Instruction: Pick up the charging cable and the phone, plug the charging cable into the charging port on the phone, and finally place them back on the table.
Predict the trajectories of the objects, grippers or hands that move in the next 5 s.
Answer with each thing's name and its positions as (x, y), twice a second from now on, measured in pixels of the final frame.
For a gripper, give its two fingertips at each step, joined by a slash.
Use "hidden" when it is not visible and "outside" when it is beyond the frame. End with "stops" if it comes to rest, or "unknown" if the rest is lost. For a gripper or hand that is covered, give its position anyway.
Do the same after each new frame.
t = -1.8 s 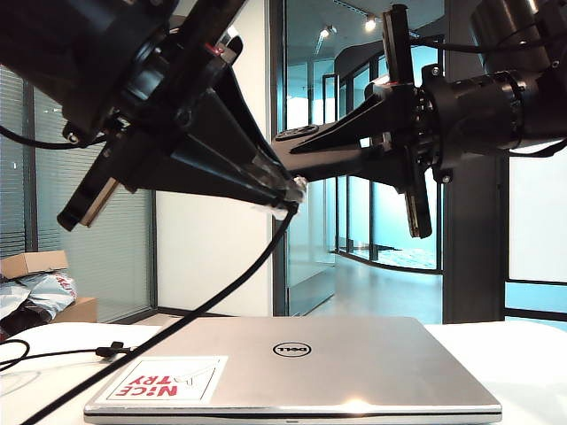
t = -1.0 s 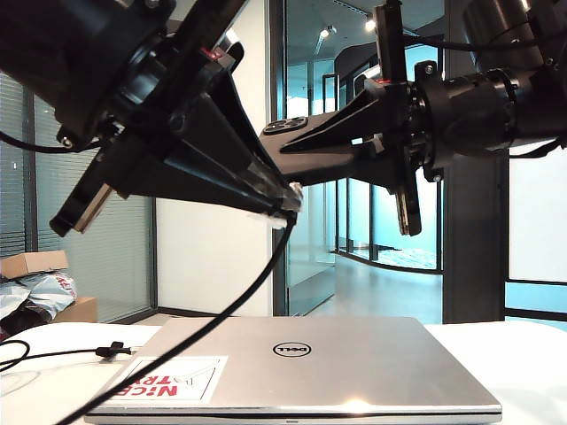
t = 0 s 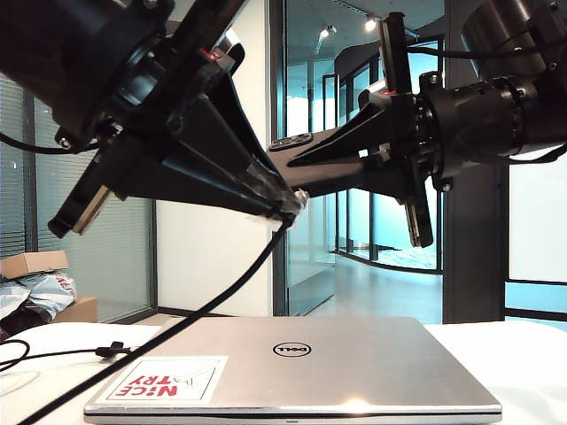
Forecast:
black smartphone: (313, 163) (310, 167) (317, 177) (338, 177) (333, 173) (338, 174) (338, 166) (327, 156) (317, 150) stops
black charging cable: (165, 336) (157, 332) (152, 316) (152, 309) (152, 309) (146, 302) (146, 303) (146, 305) (147, 309) (150, 314) (159, 327)
robot's left gripper: (287, 215)/(294, 208) (287, 213)/(294, 206) (292, 202)/(299, 195) (293, 201)/(299, 194) (294, 199)/(300, 192) (287, 188)/(293, 182) (287, 188)/(293, 181) (288, 188)/(293, 181) (283, 197)/(289, 190) (283, 198)/(288, 191) (281, 203)/(287, 196)
robot's right gripper: (290, 166)/(291, 173) (287, 172)/(289, 179) (307, 179)/(308, 185) (323, 180)/(325, 185) (314, 173)/(316, 179) (318, 173)/(320, 179) (318, 164)/(320, 170) (314, 163)/(316, 169) (310, 155)/(311, 160) (301, 153)/(302, 159) (298, 153)/(300, 159)

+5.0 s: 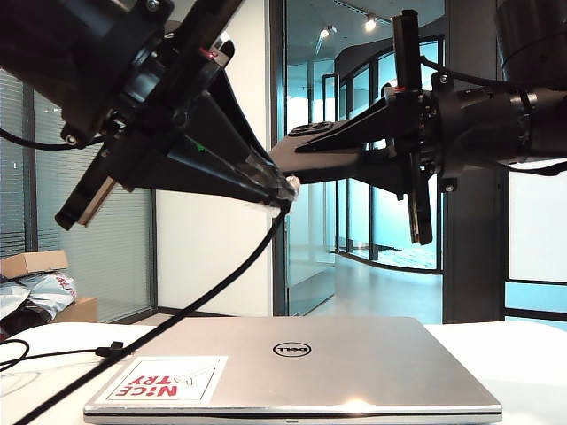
black smartphone: (314, 151) (318, 158) (316, 162) (315, 160) (314, 154) (315, 152) (314, 152) (312, 151) (317, 153) (314, 152) (366, 205)
black charging cable: (159, 328) (148, 313) (146, 316) (146, 317) (146, 318) (149, 313) (149, 314) (151, 319) (150, 306) (164, 320) (209, 363)
robot's left gripper: (281, 203)/(287, 196) (278, 207)/(284, 201) (277, 208)/(283, 202) (277, 208)/(283, 202) (277, 208)/(283, 202) (281, 202)/(287, 196) (282, 200)/(288, 194) (281, 204)/(287, 197) (284, 198)/(290, 192) (288, 190)/(294, 184) (264, 196)/(320, 132)
robot's right gripper: (299, 152)/(300, 158) (302, 158)/(303, 164) (302, 165)/(303, 171) (301, 161)/(302, 167) (301, 156)/(302, 162) (301, 153)/(302, 159) (299, 153)/(300, 159) (296, 152)/(297, 158) (303, 154)/(304, 160) (297, 153)/(298, 159) (325, 186)/(327, 192)

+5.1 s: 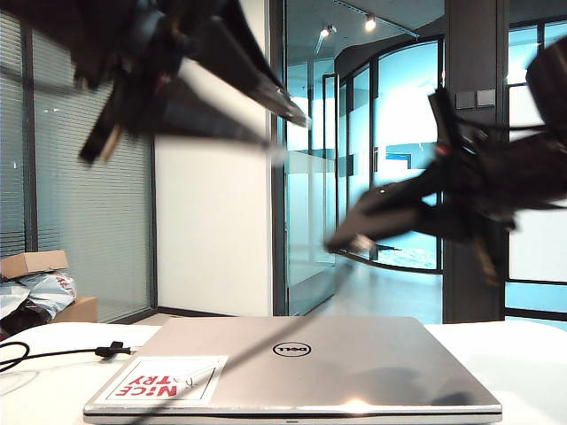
black smartphone: (376, 215) (475, 260) (521, 311) (529, 357) (518, 375) stops
black charging cable: (217, 371) (288, 413) (237, 412) (21, 376) stops
robot's left gripper: (273, 161)/(307, 122) (236, 43)/(241, 38) (187, 23)/(191, 19) (185, 23)/(189, 19) (175, 17)/(179, 12) outside (96, 16)/(99, 12) (78, 93)/(81, 90) (32, 23)/(35, 20) outside outside
robot's right gripper: (357, 210)/(359, 215) (477, 270)/(481, 273) (513, 320)/(518, 322) (515, 370)/(546, 383) (524, 285)/outside outside outside outside stops

